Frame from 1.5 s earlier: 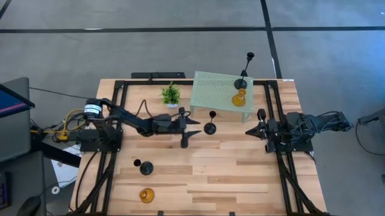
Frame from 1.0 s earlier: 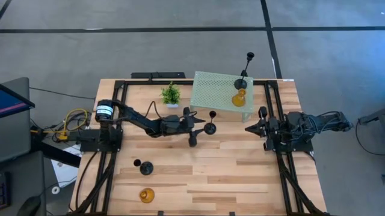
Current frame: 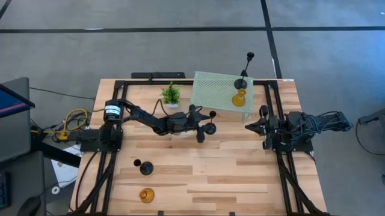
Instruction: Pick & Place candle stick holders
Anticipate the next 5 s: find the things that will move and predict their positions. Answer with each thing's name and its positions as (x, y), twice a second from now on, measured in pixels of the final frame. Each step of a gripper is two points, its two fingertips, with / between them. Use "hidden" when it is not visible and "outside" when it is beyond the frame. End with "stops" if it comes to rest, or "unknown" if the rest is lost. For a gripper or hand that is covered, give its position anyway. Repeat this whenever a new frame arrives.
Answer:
medium black candlestick holder: (211, 123) (211, 123) (211, 124) (208, 121) (205, 108) (207, 88) (216, 78) (219, 74) stops
robot's left gripper: (212, 118)/(214, 124) (213, 118)/(214, 122) (214, 121)/(214, 122) (212, 120)/(212, 121) (203, 103)/(204, 104) (206, 81)/(206, 82) (218, 74)/(218, 75) (220, 70)/(220, 71) (220, 71)/(221, 71) (220, 69)/(220, 71) (219, 67)/(221, 72)
robot's right gripper: (245, 127)/(245, 127) (245, 127)/(245, 127) (245, 127)/(245, 127) (245, 127)/(245, 127) (246, 124)/(246, 124) (242, 119)/(242, 119) stops

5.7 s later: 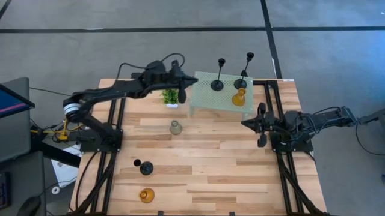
robot's left gripper: (197, 80)/(197, 80) (197, 83)/(197, 83) (203, 84)/(203, 84) (196, 86)/(196, 86) (177, 93)/(177, 93) (176, 98)/(176, 98) stops
robot's right gripper: (241, 122)/(241, 122) (234, 115)/(234, 115) (224, 110)/(224, 110) (207, 105)/(207, 105) (182, 121)/(182, 121) (190, 93)/(190, 93) (197, 84)/(197, 84) (199, 82)/(199, 82) (204, 79)/(204, 79) (208, 77)/(208, 77) (204, 80)/(204, 80)

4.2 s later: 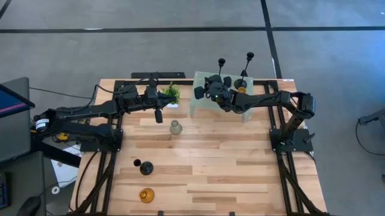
robot's left gripper: (176, 97)/(176, 97) (176, 97)/(176, 97) (176, 97)/(176, 97) (176, 97)/(176, 97) (176, 97)/(176, 97) (176, 97)/(176, 97) (176, 97)/(176, 97) (176, 97)/(176, 97) (176, 97)/(176, 97) (176, 97)/(176, 97) (175, 106)/(175, 106)
robot's right gripper: (205, 78)/(205, 78) (210, 77)/(210, 77) (200, 80)/(200, 80) (206, 75)/(206, 75) (211, 74)/(211, 74) (214, 74)/(214, 74) (216, 72)/(216, 72) (218, 71)/(218, 71) (217, 71)/(217, 71) (204, 78)/(204, 78) (211, 105)/(211, 105)

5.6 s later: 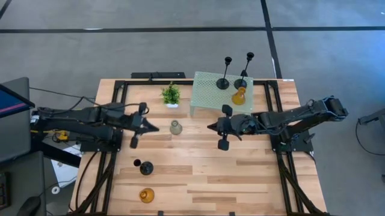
robot's left gripper: (159, 129)/(159, 129) (153, 148)/(152, 148) (150, 155)/(150, 155) (149, 155)/(149, 155) (139, 160)/(139, 160) (143, 154)/(143, 154) (150, 152)/(150, 152) (148, 144)/(148, 145) (138, 151)/(138, 151) (136, 156)/(136, 156) (138, 162)/(137, 164)

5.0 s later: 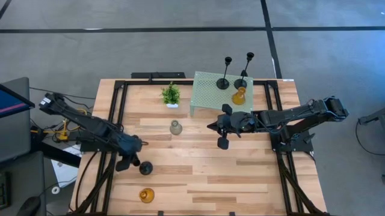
short black candlestick holder: (143, 167) (144, 168) (148, 167) (155, 163) (162, 160) (174, 135) (187, 106) (198, 84) (203, 75) stops
robot's left gripper: (138, 163)/(138, 165) (143, 168)/(141, 173) (148, 169)/(146, 174) (150, 168)/(150, 169) (162, 154)/(162, 155) (177, 135)/(177, 136) (187, 102)/(187, 103) (201, 78)/(201, 78) (204, 68)/(204, 68) (204, 73)/(204, 73) (205, 75)/(205, 76)
robot's right gripper: (208, 127)/(208, 127) (207, 127)/(207, 127) (207, 127)/(207, 127) (208, 127)/(208, 127) (213, 138)/(213, 138) (218, 143)/(218, 143) (233, 127)/(233, 127) (237, 128)/(237, 128) stops

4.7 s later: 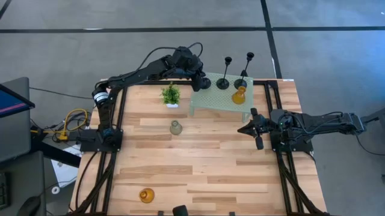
robot's left gripper: (204, 75)/(205, 75) (205, 75)/(205, 76) (206, 77)/(206, 78) (206, 78)/(207, 79) (205, 73)/(206, 76) (202, 68)/(204, 72) (203, 92)/(203, 92) (204, 93)/(204, 93) (207, 92)/(207, 92) (206, 86)/(206, 86) (208, 87)/(208, 87)

